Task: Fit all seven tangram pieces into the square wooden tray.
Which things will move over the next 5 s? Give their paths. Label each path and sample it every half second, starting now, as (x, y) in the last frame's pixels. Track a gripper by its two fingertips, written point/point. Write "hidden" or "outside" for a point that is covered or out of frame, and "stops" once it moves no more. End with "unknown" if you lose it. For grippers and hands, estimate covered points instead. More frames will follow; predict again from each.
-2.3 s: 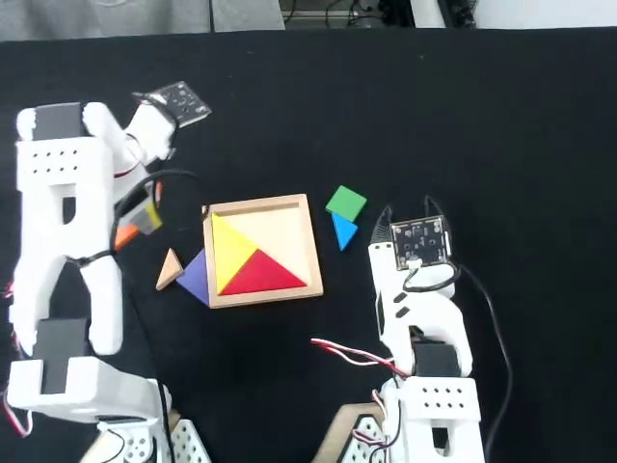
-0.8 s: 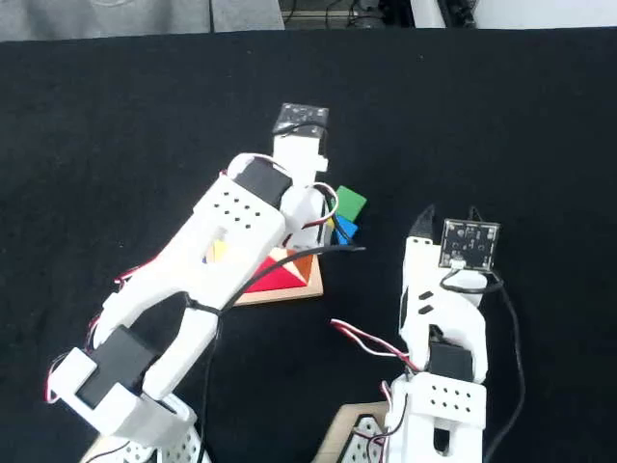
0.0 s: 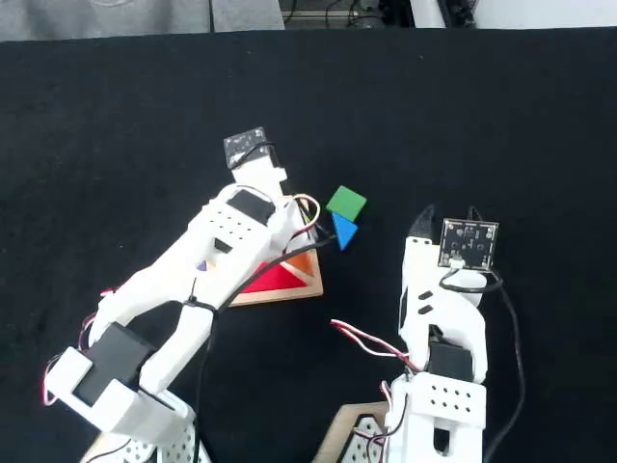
left gripper: (284, 242)/(308, 235) (284, 242)/(311, 239) (284, 247)/(320, 245) (282, 244)/(326, 240) (277, 239)/(327, 232) (244, 229)/(297, 232) (194, 220)/(248, 241) (159, 228)/(205, 262) (146, 245)/(189, 278) (146, 257)/(192, 276) (147, 262)/(196, 277)

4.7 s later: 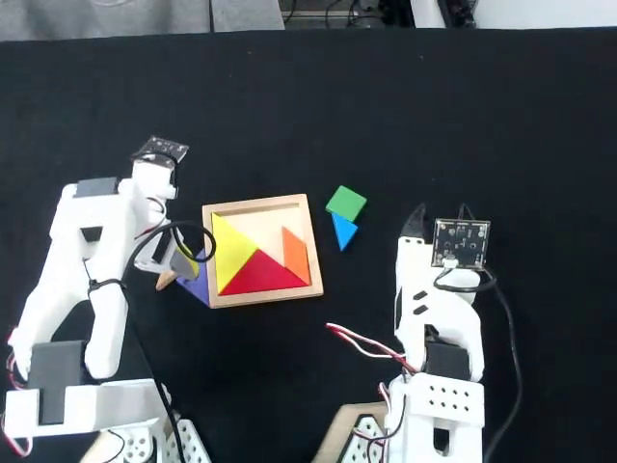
small tan triangle: (170, 269) (169, 269) (163, 269) (155, 268) (150, 267) (147, 266) (144, 266) (139, 257) (148, 243) (186, 237) (224, 232)
purple triangle: (196, 278) (196, 278) (191, 270) (186, 262) stops
left gripper: (147, 260)/(195, 277) (147, 264)/(196, 277) (144, 264)/(189, 272) (141, 256)/(179, 262) (137, 254)/(171, 260) (134, 254)/(164, 261) (132, 253)/(160, 261) (128, 246)/(155, 251) (135, 234)/(165, 235) (173, 227)/(203, 229) (210, 220)/(241, 222)

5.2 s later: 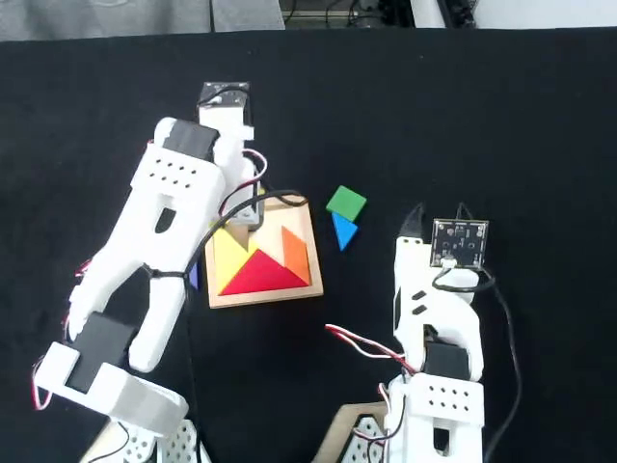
small tan triangle: (239, 230) (259, 237) (276, 244) stops
left gripper: (226, 217)/(256, 220) (246, 227)/(275, 228) (262, 236)/(293, 235) (260, 235)/(307, 233) (255, 223)/(305, 223) (243, 217)/(295, 226) (214, 215)/(269, 228) (158, 218)/(218, 229) (102, 220)/(167, 230) (92, 259)/(158, 268) (110, 283)/(170, 287)

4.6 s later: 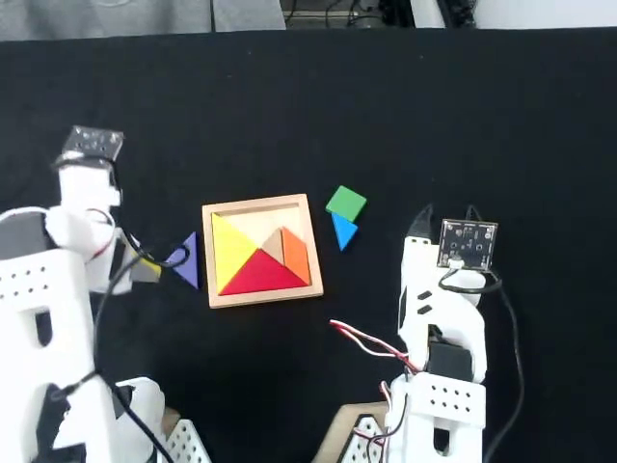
left gripper: (93, 268)/(158, 277) (115, 287)/(174, 289) (120, 296)/(178, 296) (117, 297)/(177, 295) (118, 286)/(177, 284) (123, 284)/(182, 284) (129, 281)/(187, 284) stops
right gripper: (431, 204)/(470, 205) (431, 204)/(470, 205) (431, 204)/(470, 205) (430, 203)/(469, 204) (423, 200)/(463, 200) (410, 187)/(453, 180) (397, 173)/(442, 160) (386, 153)/(432, 141) (371, 174)/(414, 160) (353, 187)/(392, 171) (334, 194)/(369, 176)

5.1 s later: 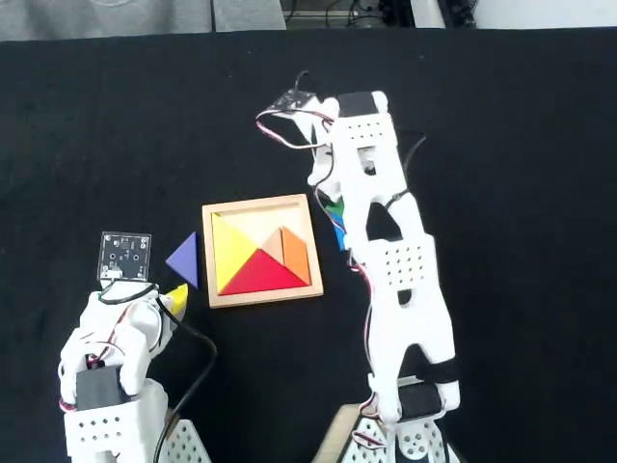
green square: (346, 204) (346, 204) (346, 204) (346, 204) hidden hidden hidden (341, 205) (339, 182) (310, 178) (271, 197)
small blue triangle: (343, 231) (343, 231) (342, 231) (340, 234) (337, 237) (337, 238) (336, 239) (335, 240) (335, 240) (335, 240) hidden
right gripper: (331, 196)/(364, 177) (334, 205)/(365, 185) (337, 213)/(366, 192) (335, 215)/(364, 195) (333, 217)/(358, 199) (332, 216)/(354, 198) (331, 214)/(354, 197) (330, 213)/(353, 196) (327, 190)/(352, 172) (298, 186)/(323, 168) (259, 206)/(282, 186)

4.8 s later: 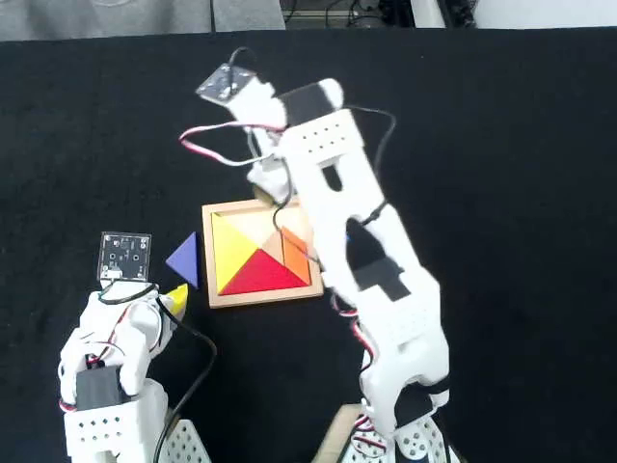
green square: (276, 191) (263, 205) (251, 221) (251, 222) (252, 219) (253, 219) (254, 222) (255, 224) (258, 225) stops
right gripper: (264, 200)/(287, 180) (252, 215)/(274, 195) (241, 230)/(262, 209) (240, 231)/(261, 211) (242, 229)/(263, 209) (242, 229)/(264, 208) (242, 230)/(266, 208) (242, 232)/(268, 208) (245, 223)/(271, 200) (248, 210)/(276, 189) (247, 213)/(275, 191)

